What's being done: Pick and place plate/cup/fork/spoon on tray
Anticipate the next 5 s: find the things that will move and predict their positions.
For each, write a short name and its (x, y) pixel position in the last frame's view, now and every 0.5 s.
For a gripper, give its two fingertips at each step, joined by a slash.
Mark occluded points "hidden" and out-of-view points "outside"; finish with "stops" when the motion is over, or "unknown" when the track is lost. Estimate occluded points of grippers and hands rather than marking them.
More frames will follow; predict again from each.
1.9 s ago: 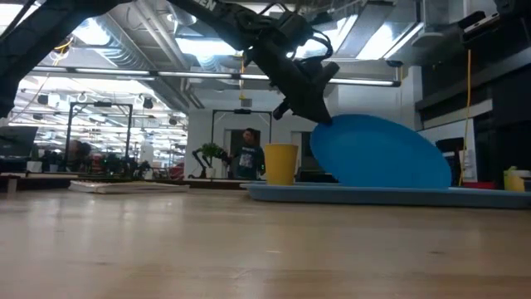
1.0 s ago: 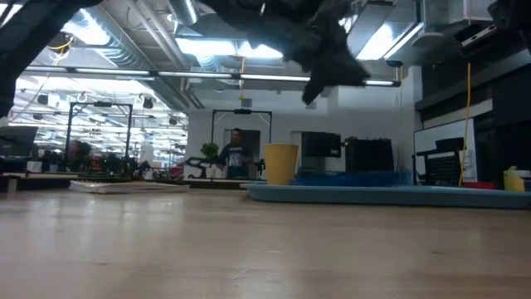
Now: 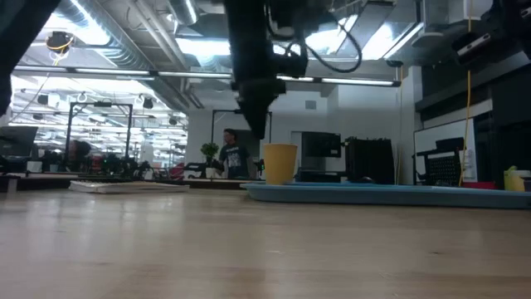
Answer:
robot's left gripper: (257, 136)/(258, 138) (263, 170)/(265, 171) (273, 186)/(275, 188) (288, 181)/(290, 183) (276, 135)/(279, 134) (197, 58)/(196, 54) (117, 88)/(111, 83) (164, 65)/(160, 59) (160, 74)/(156, 69) (152, 92)/(150, 87) (143, 105)/(140, 101)
robot's right gripper: outside outside outside outside outside outside/(464, 15) outside/(463, 15) outside/(462, 16) outside/(462, 16) outside/(472, 14) outside/(472, 14)

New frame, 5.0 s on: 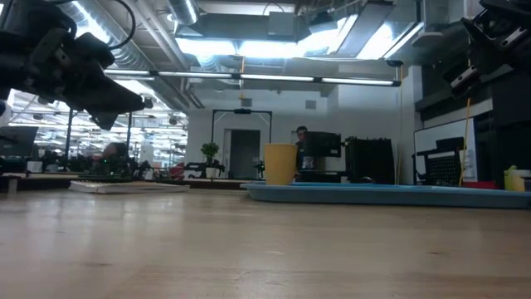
robot's left gripper: (143, 105)/(140, 101) (143, 105)/(140, 101) (139, 28)/(135, 22) (140, 77)/(137, 72) stops
robot's right gripper: outside/(472, 14) outside/(472, 13) (468, 3)/(452, 20) (466, 0)/(450, 17) outside outside outside outside outside outside outside

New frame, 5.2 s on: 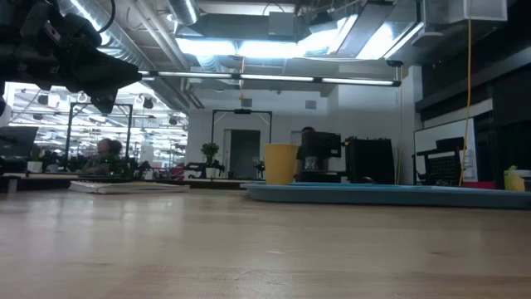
metal spoon: hidden hidden hidden hidden (456, 117) (449, 145) (442, 175) (446, 187) hidden hidden hidden
robot's right gripper: outside outside outside outside (458, 118)/(459, 118) (423, 134)/(423, 134) (438, 175)/(438, 175) (442, 193)/(442, 193) (438, 192)/(445, 192) (404, 164)/(409, 166) (449, 124)/(452, 131)

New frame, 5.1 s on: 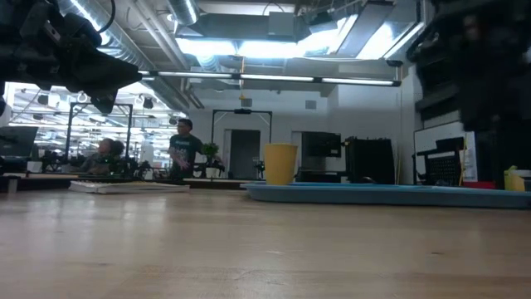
robot's right gripper: (469, 118)/(472, 126) (476, 68)/(473, 80) (431, 99)/(429, 104) (511, 139)/(505, 148) outside outside outside outside outside outside outside

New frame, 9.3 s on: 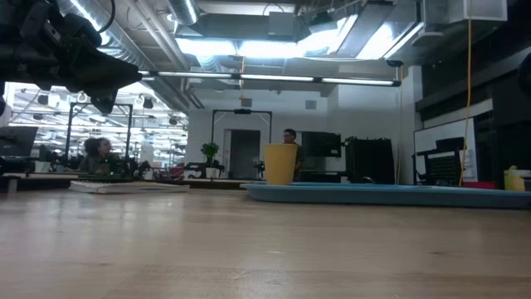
fork with orange handle: hidden hidden hidden (493, 156) (467, 156) (448, 161) (444, 167) (450, 173) (444, 178) (436, 183) (433, 186)
robot's right gripper: outside outside (527, 154)/(528, 154) (471, 153)/(472, 153) (437, 146)/(438, 146) (417, 150)/(418, 150) (429, 169)/(430, 169) (428, 167)/(428, 167) (426, 171)/(427, 171) (421, 180)/(422, 180) (416, 188)/(418, 188)

